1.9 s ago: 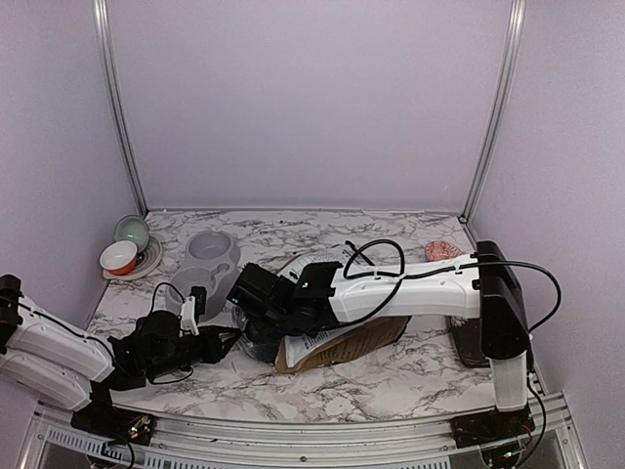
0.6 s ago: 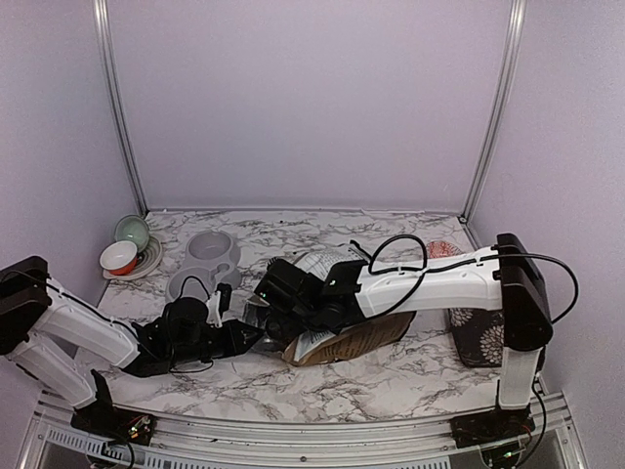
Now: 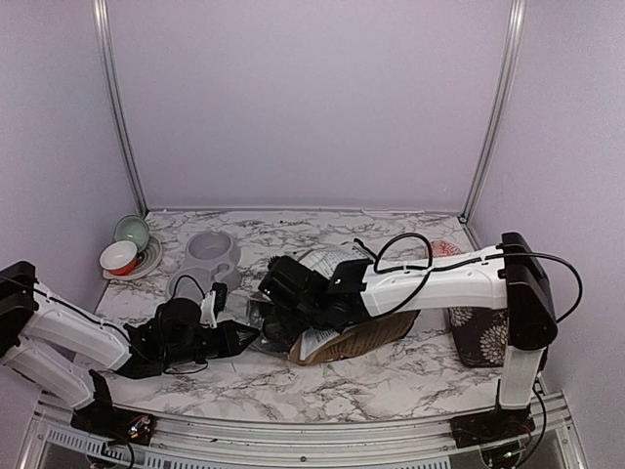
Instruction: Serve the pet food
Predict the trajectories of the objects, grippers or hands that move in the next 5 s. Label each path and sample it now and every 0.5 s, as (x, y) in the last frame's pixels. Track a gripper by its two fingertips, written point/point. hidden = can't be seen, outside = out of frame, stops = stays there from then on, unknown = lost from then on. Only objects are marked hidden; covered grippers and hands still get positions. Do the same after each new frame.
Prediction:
metal scoop: (271, 330) (267, 330) (262, 329) (260, 330) (258, 331) (259, 329) (262, 324) (264, 317) (266, 309) (263, 298) (249, 290)
brown and white pet food bag: (334, 308) (333, 309) (333, 309) (333, 309) (333, 309) (334, 308) (335, 307) (337, 305) (341, 302) (347, 300) (348, 300)
robot's left gripper: (254, 333)/(257, 333) (248, 334)/(251, 333) (242, 328)/(245, 327) (241, 329)/(243, 328) (233, 333)/(234, 332) (234, 332)/(235, 330) (237, 327)/(238, 325) (238, 322)/(239, 320) (237, 316)/(238, 314) (232, 307)/(232, 305) (219, 300)/(219, 298)
robot's right gripper: (296, 308)/(296, 308) (289, 313)/(289, 313) (287, 313)/(287, 313) (287, 313)/(287, 313) (290, 315)/(290, 315) (292, 313)/(292, 313) (297, 310)/(297, 310) (302, 301)/(302, 301) (308, 296)/(308, 296) (318, 290)/(318, 290) (319, 289)/(319, 289)

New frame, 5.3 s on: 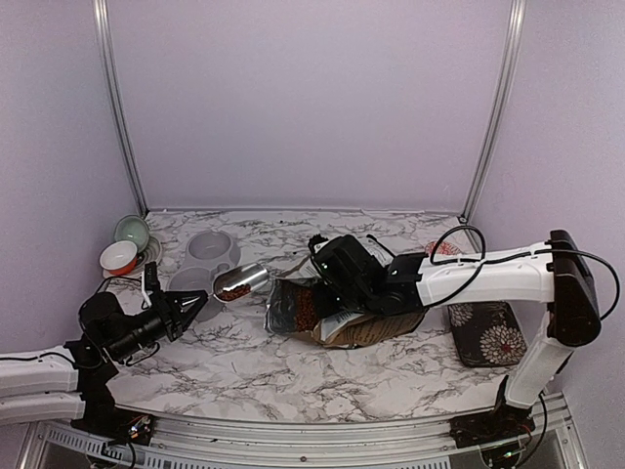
metal scoop: (236, 284) (216, 274) (197, 261) (185, 253) (182, 247) (182, 243) (184, 240) stops
robot's left gripper: (205, 296)/(205, 294) (190, 288)/(190, 285) (173, 274)/(174, 272) (164, 264)/(165, 261) (162, 256)/(163, 254) (165, 251)/(166, 248) (167, 246)/(168, 244) (167, 242)/(170, 240) (175, 240)/(177, 238) stops

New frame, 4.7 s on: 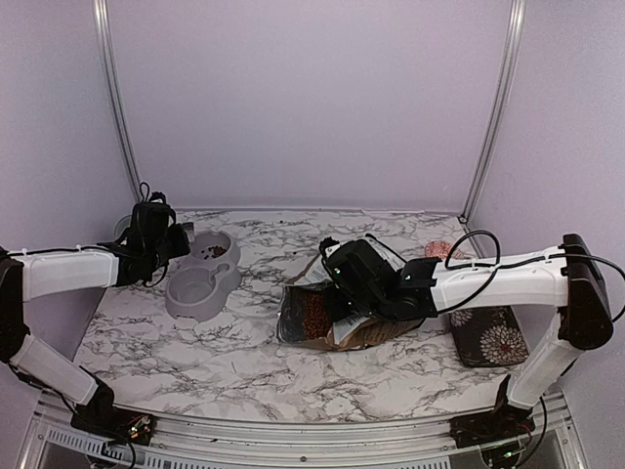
metal scoop: (185, 234) (187, 239) (204, 253) (230, 284) (255, 307) (265, 311) (271, 308) (278, 304) (284, 299) (289, 298) (293, 300)
robot's left gripper: (175, 236)/(178, 235) (173, 231)/(176, 230) (178, 255)/(181, 254) (195, 282)/(196, 282) (219, 307)/(220, 306) (231, 311)/(232, 310) (253, 313)/(255, 311) (265, 299)/(268, 298) (267, 296)/(270, 295) (274, 299)/(278, 298) (278, 303)/(281, 302)
robot's right gripper: (331, 292)/(331, 292) (331, 292)/(331, 292) (330, 286)/(330, 286) (329, 284)/(329, 284) (327, 284)/(327, 284) (313, 282)/(314, 282) stops

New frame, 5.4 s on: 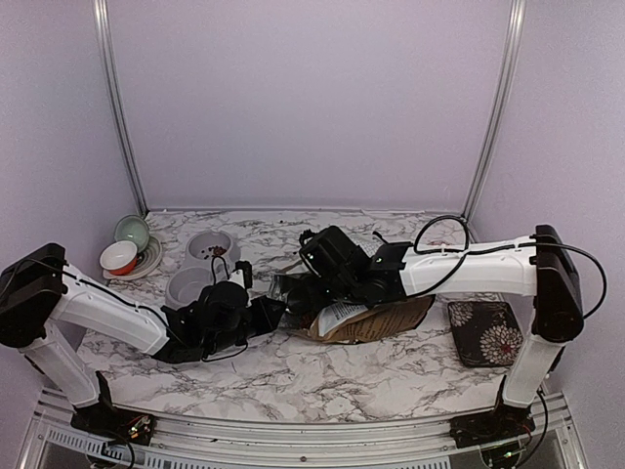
metal scoop: (297, 301) (299, 302) (302, 302) (302, 302) (303, 302) (302, 302) (297, 303) (288, 302) (285, 301) (283, 299) (279, 292)
robot's left gripper: (280, 307)/(283, 306) (284, 311)/(287, 310) (287, 312)/(289, 310) (287, 312)/(288, 310) (289, 310)/(290, 307) (287, 310)/(288, 307) (280, 312)/(281, 309) (268, 310)/(269, 307) (263, 311)/(264, 308) (259, 306)/(260, 304) (254, 300)/(256, 297)

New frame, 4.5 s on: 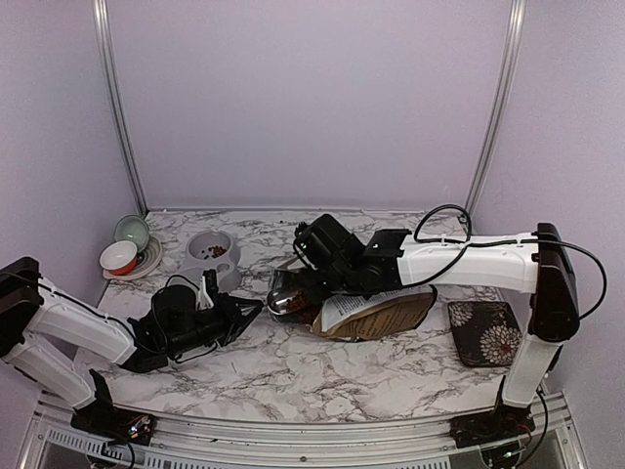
metal scoop: (283, 300) (280, 293) (276, 290) (274, 288) (272, 285) (270, 278) (257, 269) (230, 256) (198, 250) (182, 263) (177, 276)
robot's left gripper: (260, 306)/(261, 304) (255, 300)/(256, 297) (251, 299)/(252, 296) (249, 297)/(249, 294) (245, 296)/(246, 293) (240, 289)/(240, 286) (231, 285)/(231, 282) (204, 271)/(203, 268) (172, 265)/(172, 262) (159, 279)/(159, 276) (157, 292)/(157, 289)
robot's right gripper: (315, 279)/(315, 279) (315, 278)/(315, 278) (315, 278)/(315, 278) (316, 277)/(316, 277) (318, 274)/(318, 274) (324, 265)/(324, 265) (327, 261)/(327, 261) stops

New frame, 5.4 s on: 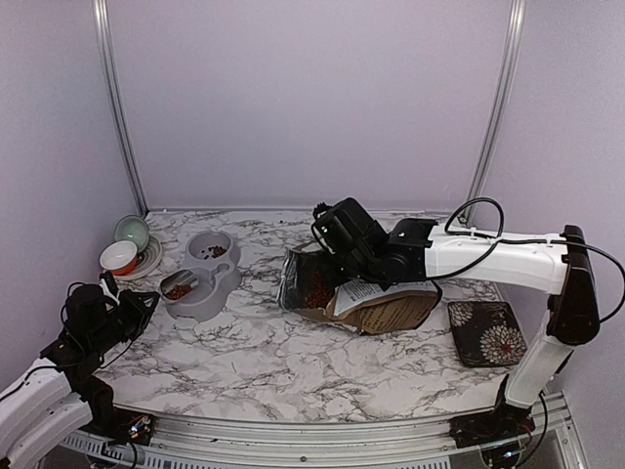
metal scoop: (176, 286) (173, 285) (171, 285) (169, 284) (167, 284) (173, 280) (184, 275) (195, 269) (224, 273) (268, 288) (279, 299)
robot's left gripper: (156, 298)/(157, 295) (152, 293)/(153, 290) (151, 294)/(153, 291) (149, 290)/(151, 288) (149, 292)/(151, 290) (150, 292)/(152, 290) (148, 287)/(151, 285) (155, 268)/(158, 267) (198, 267)/(200, 267) (235, 286)/(237, 286) (257, 297)/(260, 298)
robot's right gripper: (331, 260)/(331, 260) (331, 260)/(331, 259) (331, 260)/(331, 259) (330, 261)/(330, 261) (329, 264)/(329, 264) (340, 262)/(340, 262) (337, 264)/(337, 264) (334, 266)/(334, 266) (328, 270)/(328, 270) stops

